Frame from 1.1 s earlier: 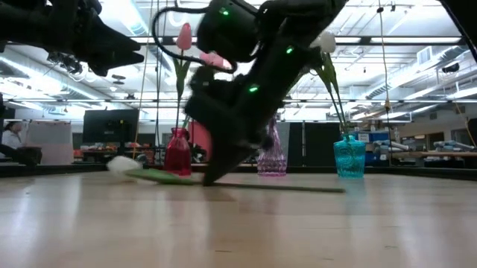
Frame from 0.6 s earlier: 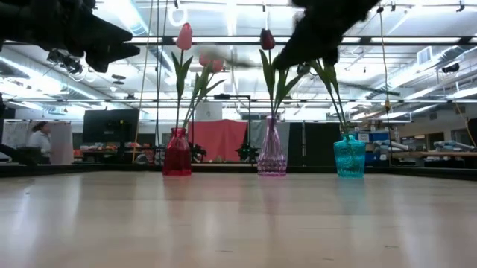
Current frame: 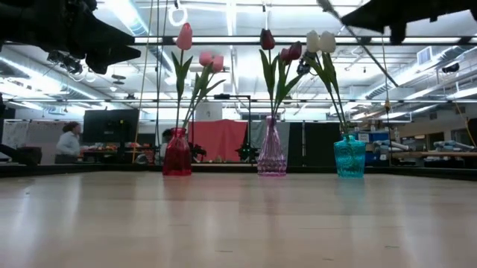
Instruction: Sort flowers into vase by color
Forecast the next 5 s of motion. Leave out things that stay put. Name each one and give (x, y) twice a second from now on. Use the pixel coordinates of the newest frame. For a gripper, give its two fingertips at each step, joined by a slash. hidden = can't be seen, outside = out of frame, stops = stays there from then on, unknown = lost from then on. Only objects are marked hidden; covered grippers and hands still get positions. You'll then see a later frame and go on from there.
white tulip with green stem: (347, 28) (347, 58) (338, 71) (334, 82) (332, 88) stops
robot's left gripper: (140, 54)/(135, 41) (141, 52)/(137, 41) (142, 47)/(139, 36) (142, 51)/(138, 40) (139, 56)/(135, 45) (121, 46)/(116, 32) (125, 43)/(114, 24) (124, 37)/(110, 16) stops
robot's right gripper: (341, 20)/(341, 20) (346, 55)/(346, 55) (337, 65)/(337, 65) (332, 78)/(332, 79) (336, 91)/(342, 93) (354, 85)/(360, 89) (371, 84)/(374, 91) (368, 89)/(373, 97) stops

